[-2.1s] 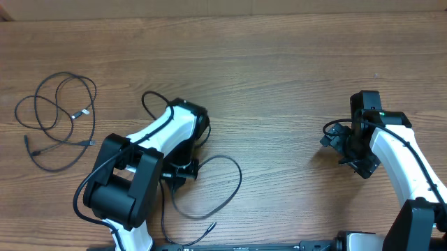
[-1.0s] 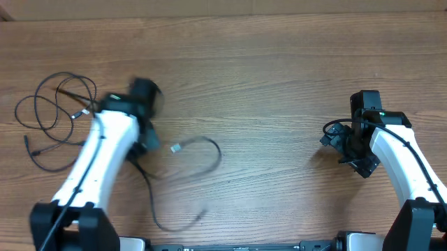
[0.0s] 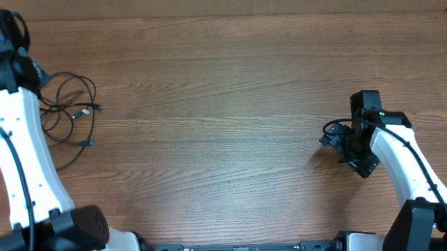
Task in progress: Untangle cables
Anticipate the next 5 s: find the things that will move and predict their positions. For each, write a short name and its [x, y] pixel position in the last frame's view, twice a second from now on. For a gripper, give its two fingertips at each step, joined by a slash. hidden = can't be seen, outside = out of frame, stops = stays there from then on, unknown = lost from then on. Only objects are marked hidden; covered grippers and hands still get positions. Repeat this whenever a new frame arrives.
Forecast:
black cable with silver plugs: [53, 116] [51, 125] [50, 134] [49, 139] stops
robot's left gripper: [16, 94]/[16, 94] [24, 97]/[25, 96] [9, 108]/[38, 87] [22, 108]/[55, 82] [107, 89]/[140, 76] [116, 120]/[154, 112] [114, 139]/[153, 131] [106, 153]/[147, 145] [96, 164]/[139, 154] stops
robot's right gripper: [327, 146]/[355, 169] [327, 147]/[355, 169] [327, 147]/[355, 169] [327, 146]/[354, 168] [268, 123]/[292, 132] [267, 132]/[297, 133] [301, 122]/[333, 129] [311, 137]/[346, 140] [317, 144]/[354, 145] [317, 147]/[353, 148] [320, 150]/[357, 150]

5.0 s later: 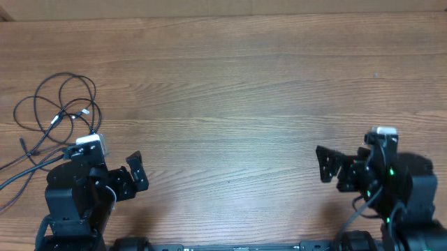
robot's right gripper: [320, 150]/[357, 150] [323, 148]/[361, 143] [319, 139]/[356, 131] [313, 142]/[348, 135] [309, 144]/[343, 137] [297, 154]/[332, 136] [303, 150]/[340, 136] [311, 145]/[349, 136] stops

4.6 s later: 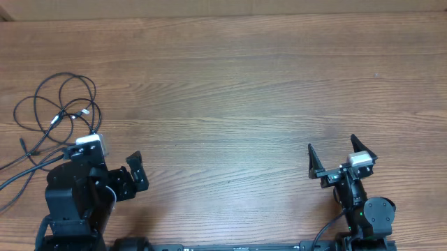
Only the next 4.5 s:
robot's left gripper: [96, 164]/[139, 154] [99, 168]/[140, 158] [115, 146]/[152, 143] [107, 137]/[148, 137] [118, 149]/[155, 146] stops

